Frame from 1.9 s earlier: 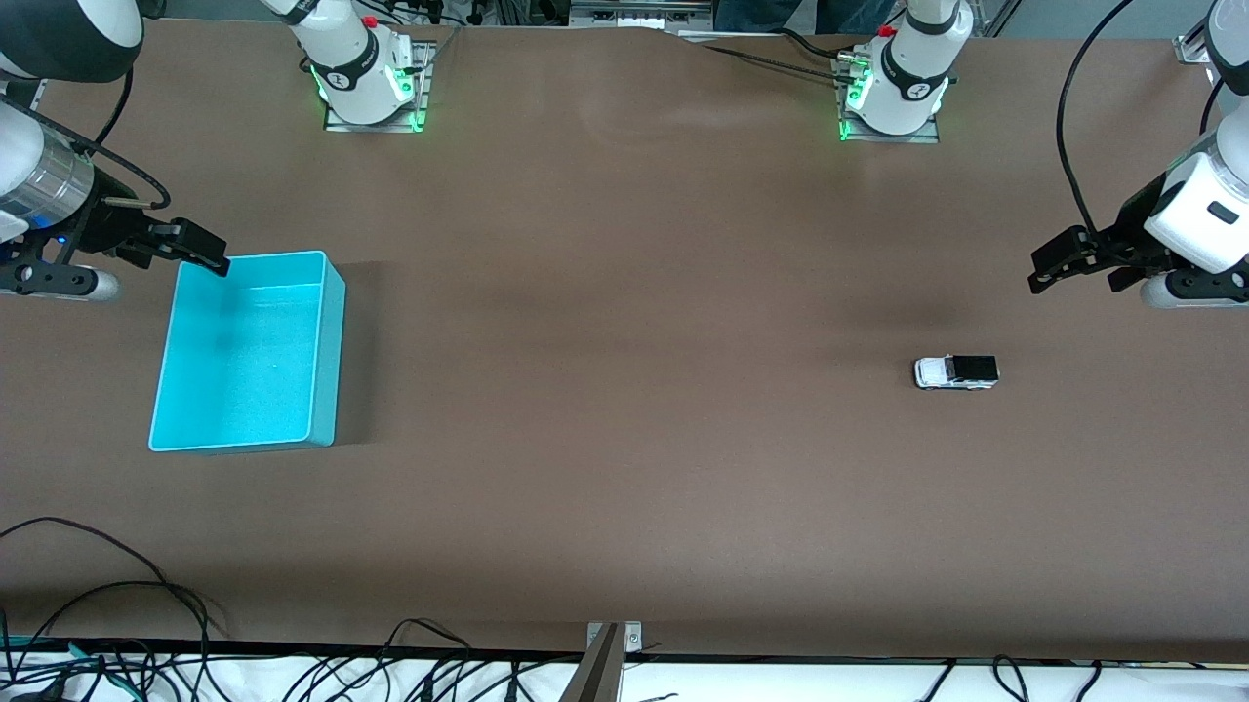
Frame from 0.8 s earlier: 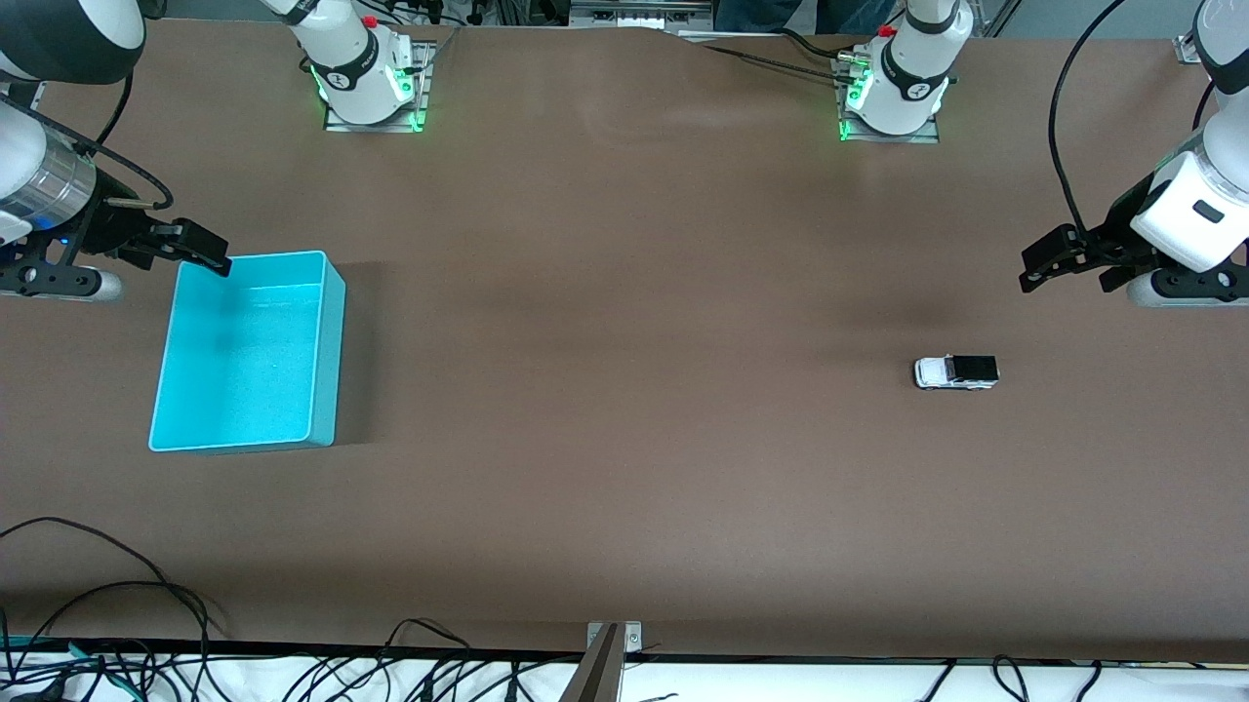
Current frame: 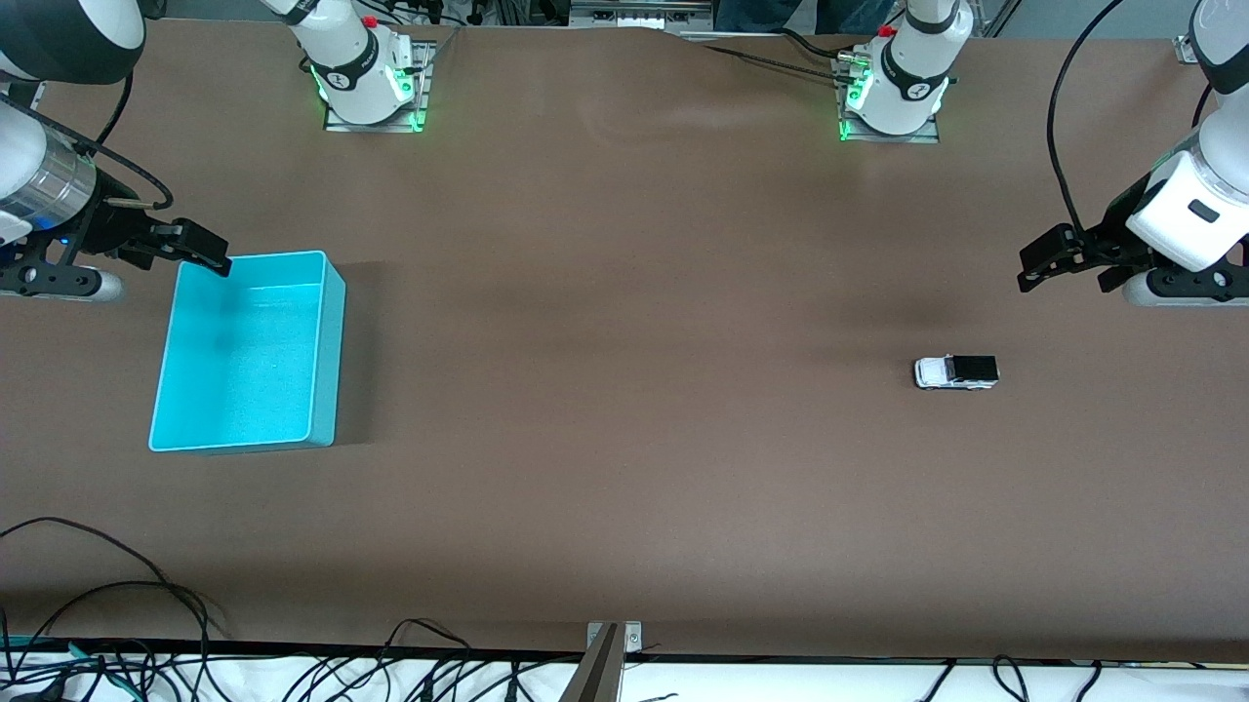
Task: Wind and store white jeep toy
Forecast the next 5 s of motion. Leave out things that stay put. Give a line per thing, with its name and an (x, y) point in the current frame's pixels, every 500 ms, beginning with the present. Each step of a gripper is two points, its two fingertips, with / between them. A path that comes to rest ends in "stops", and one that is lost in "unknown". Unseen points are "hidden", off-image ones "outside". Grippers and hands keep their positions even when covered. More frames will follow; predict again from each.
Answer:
robot's left gripper: (1025, 284)/(1098, 284) (1025, 281)/(1100, 281) (1025, 279)/(1100, 280) (1026, 279)/(1101, 280) (1034, 278)/(1110, 278) (1037, 266)/(1114, 267) (1024, 258)/(1097, 278) (1011, 274)/(1066, 317) (990, 303)/(1033, 352) (976, 314)/(1001, 365) (967, 329)/(982, 380)

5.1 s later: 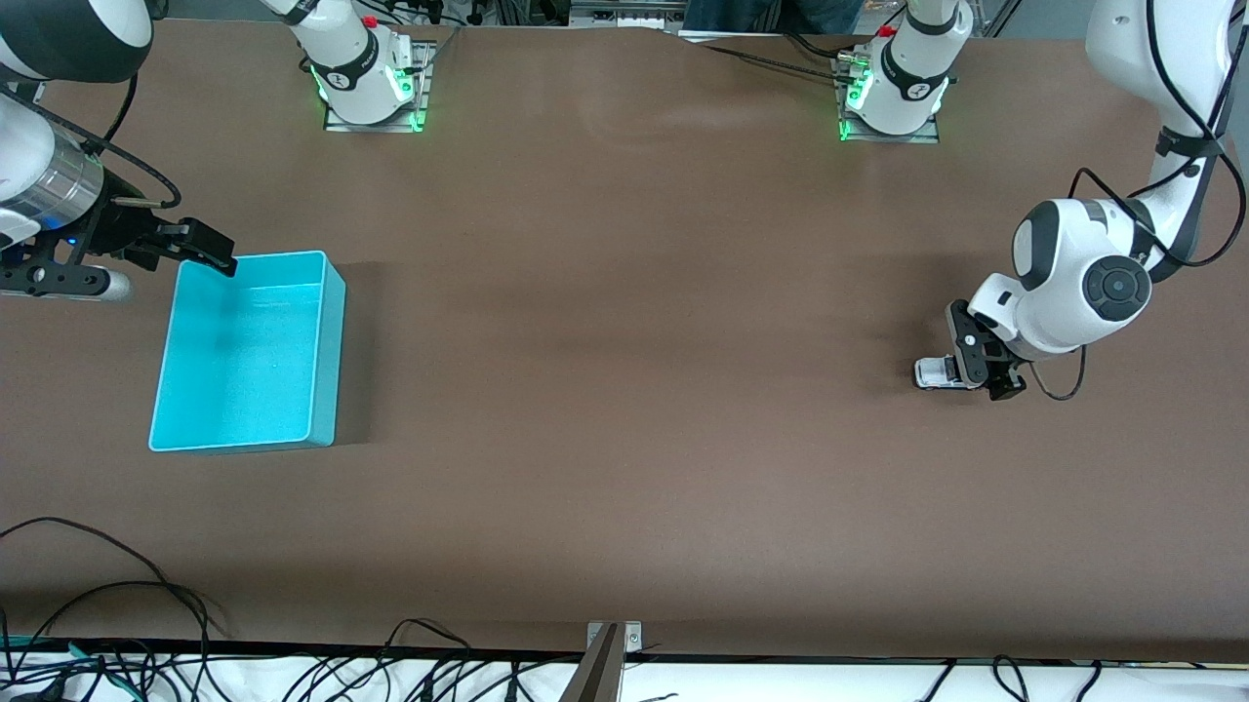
white toy jeep: (956, 372) (956, 372) (956, 372) (956, 372) (964, 372) (991, 372) (1031, 372) (1067, 372) (1091, 371) (1110, 367) (1100, 364)
robot's left gripper: (968, 334)/(982, 384) (965, 339)/(974, 388) (965, 358)/(968, 383) (965, 358)/(968, 383) (970, 358)/(973, 383) (998, 358)/(1002, 383) (1043, 357)/(1048, 383) (1080, 357)/(1085, 382) (1104, 356)/(1109, 381) (1129, 351)/(1135, 376) (1129, 345)/(1135, 380)

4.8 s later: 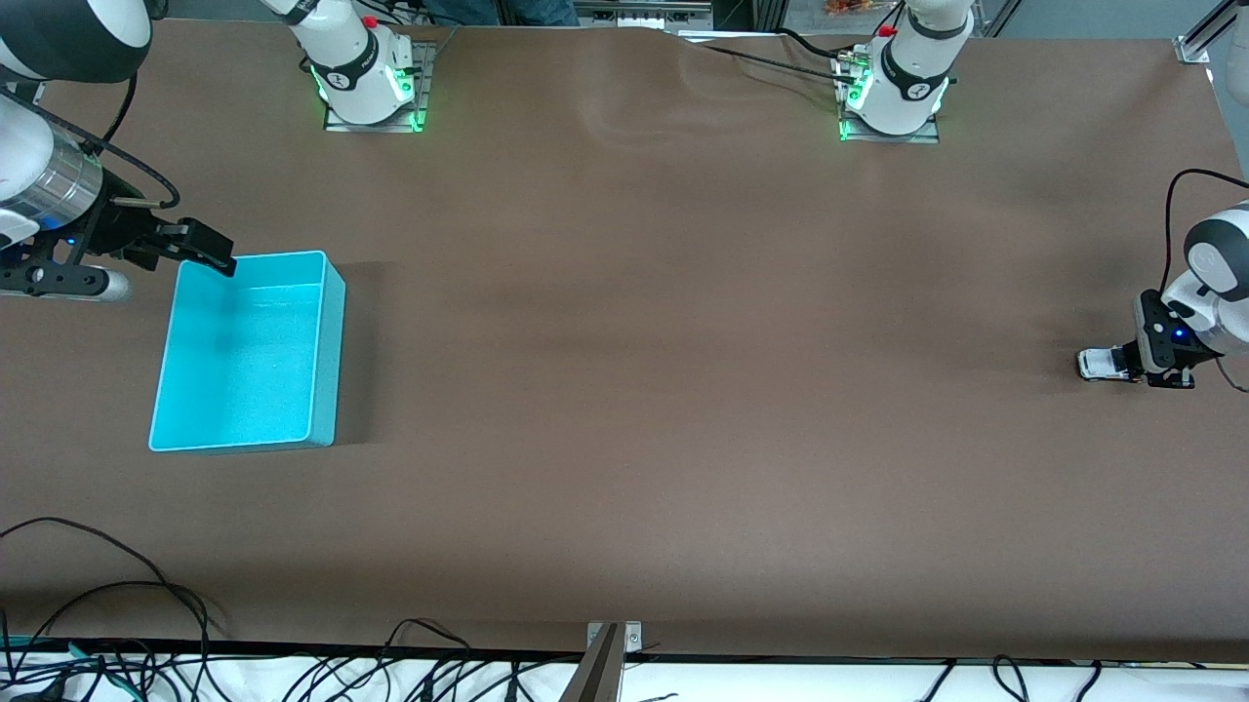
white toy jeep: (1118, 365) (1072, 362) (980, 358) (829, 353) (638, 349) (455, 345) (378, 343) stops
robot's left gripper: (1131, 349)/(1136, 375) (1137, 344)/(1143, 393) (1160, 339)/(1175, 395) (1106, 321)/(1135, 376) (1024, 314)/(1066, 357) (972, 287)/(1028, 319) (977, 277)/(1036, 308) (992, 286)/(1057, 310) (1018, 260)/(1088, 279) (1015, 237)/(1087, 257) (1018, 237)/(1091, 255)
robot's right gripper: (158, 264)/(229, 269) (158, 264)/(229, 269) (159, 264)/(229, 269) (159, 264)/(230, 269) (154, 263)/(226, 268) (170, 264)/(242, 267) (195, 264)/(267, 262) (261, 302)/(315, 259) (324, 352)/(343, 295) (363, 362)/(366, 311) (379, 361)/(380, 316)

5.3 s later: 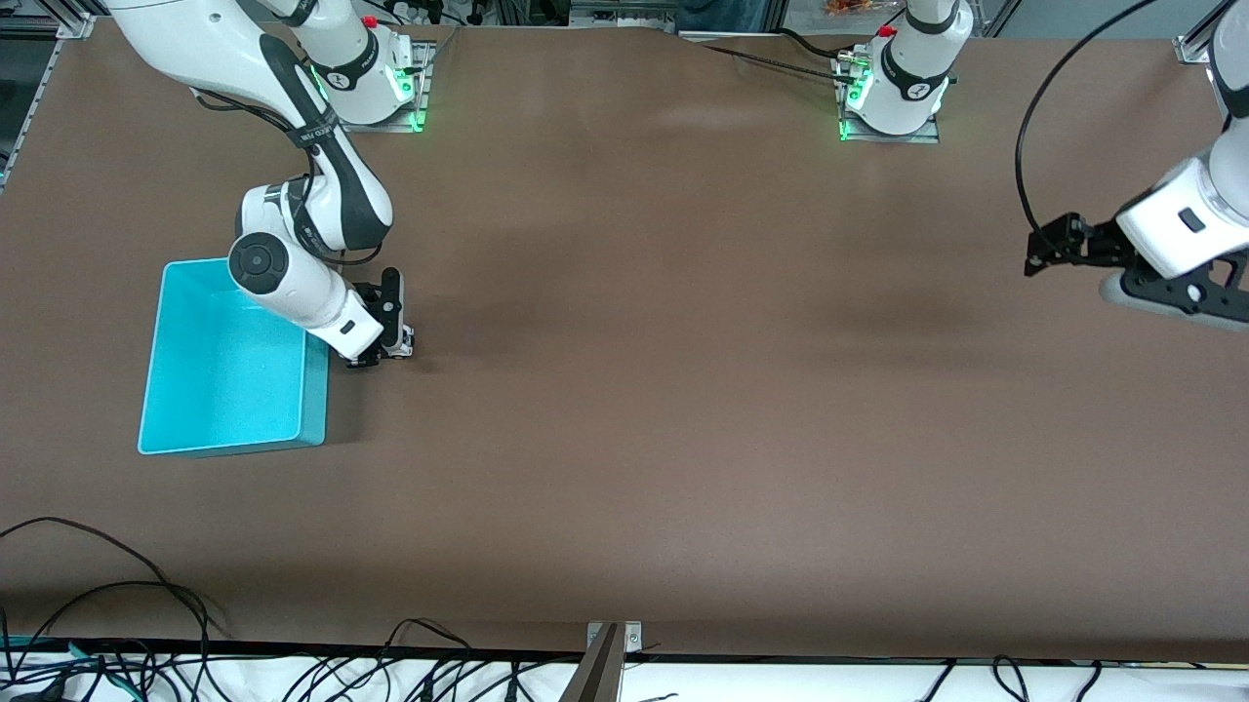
white toy jeep: (377, 343) (367, 343) (308, 336) (247, 324) (243, 312) (257, 314) stops
robot's left gripper: (1031, 270)/(1106, 287) (1039, 290)/(1114, 306) (1042, 297)/(1116, 312) (1045, 300)/(1119, 314) (1047, 302)/(1122, 317) (1050, 316)/(1127, 331) (1051, 317)/(1127, 332) stops
robot's right gripper: (381, 352)/(382, 327) (368, 353)/(369, 326) (307, 352)/(310, 322) (236, 336)/(236, 306) (248, 324)/(247, 298) (266, 327)/(264, 301) (256, 346)/(255, 298) (203, 368)/(219, 311) (155, 360)/(206, 310) (147, 325)/(214, 315) (150, 304)/(219, 297)

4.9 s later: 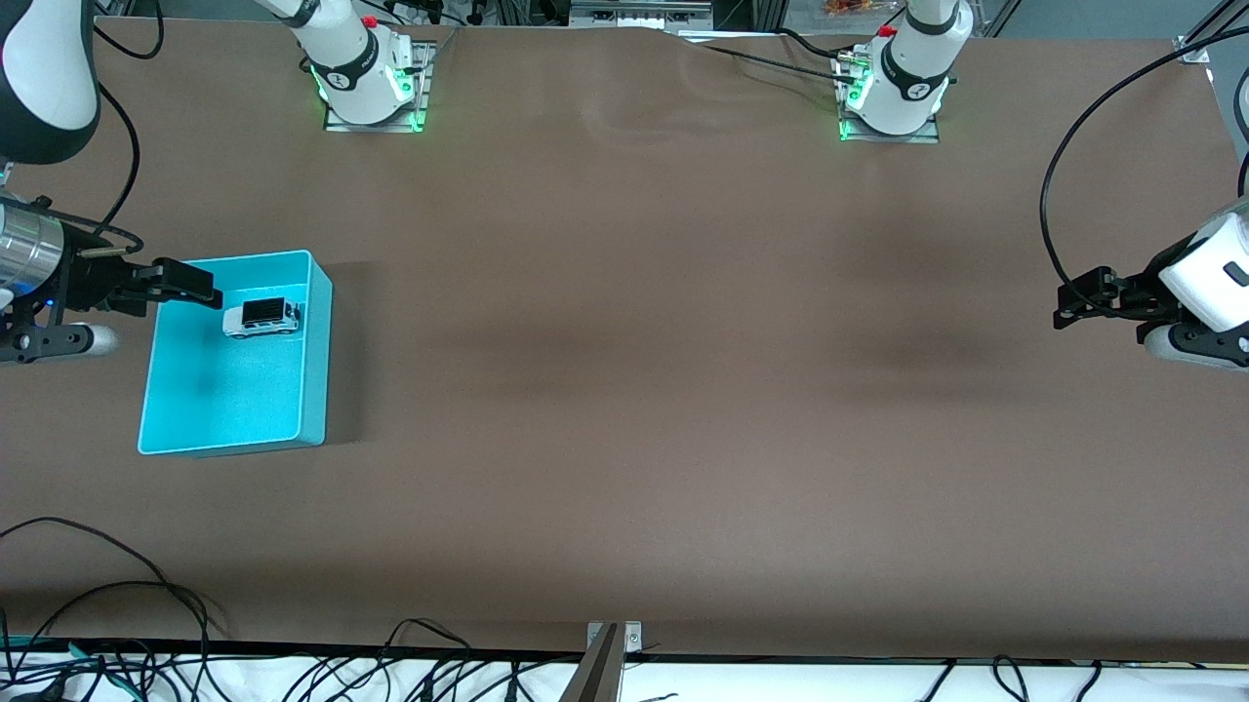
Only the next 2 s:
robot's right gripper: (149, 307)/(218, 300) (148, 298)/(220, 297) (132, 287)/(206, 290) (124, 270)/(197, 274) (132, 270)/(205, 273)

